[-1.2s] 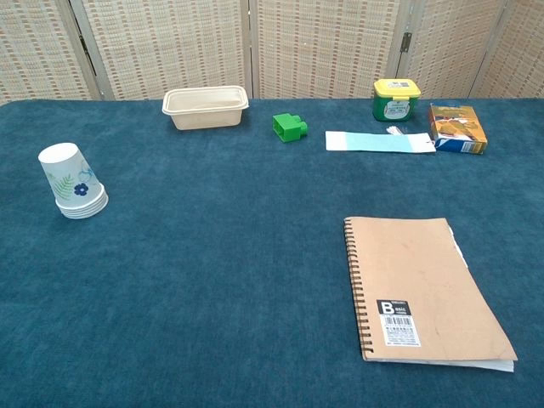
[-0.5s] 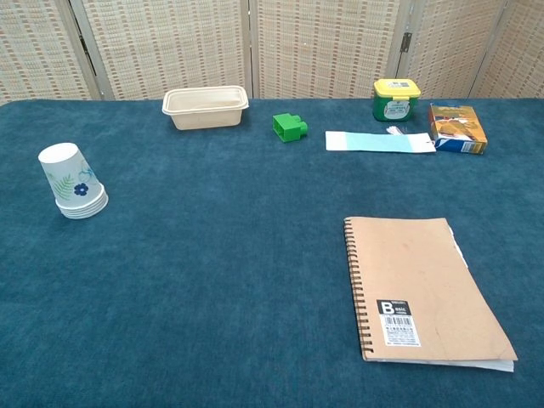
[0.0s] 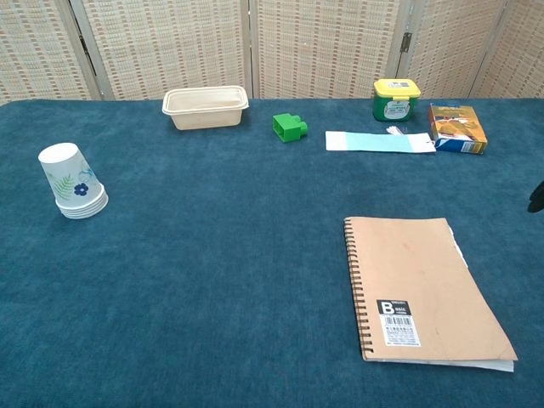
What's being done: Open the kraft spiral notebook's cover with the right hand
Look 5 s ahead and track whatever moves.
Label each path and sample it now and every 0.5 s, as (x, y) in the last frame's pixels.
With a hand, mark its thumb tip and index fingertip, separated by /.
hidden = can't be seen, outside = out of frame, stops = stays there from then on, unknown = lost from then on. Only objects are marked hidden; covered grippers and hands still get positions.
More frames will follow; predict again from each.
kraft spiral notebook: (419, 294) (419, 294) (416, 294) (415, 294) (415, 294) (414, 294) (412, 289) (408, 282) (390, 278) (364, 286) (356, 291)
right robot hand: (542, 269)/(530, 210) (509, 278)/(474, 225) (476, 277)/(444, 228) (466, 278)/(434, 229) (466, 279)/(434, 231) (469, 280)/(439, 232) (469, 277)/(428, 224) (451, 253)/(396, 197) (381, 225)/(330, 155) (327, 215)/(287, 127) (424, 196)/(389, 97)

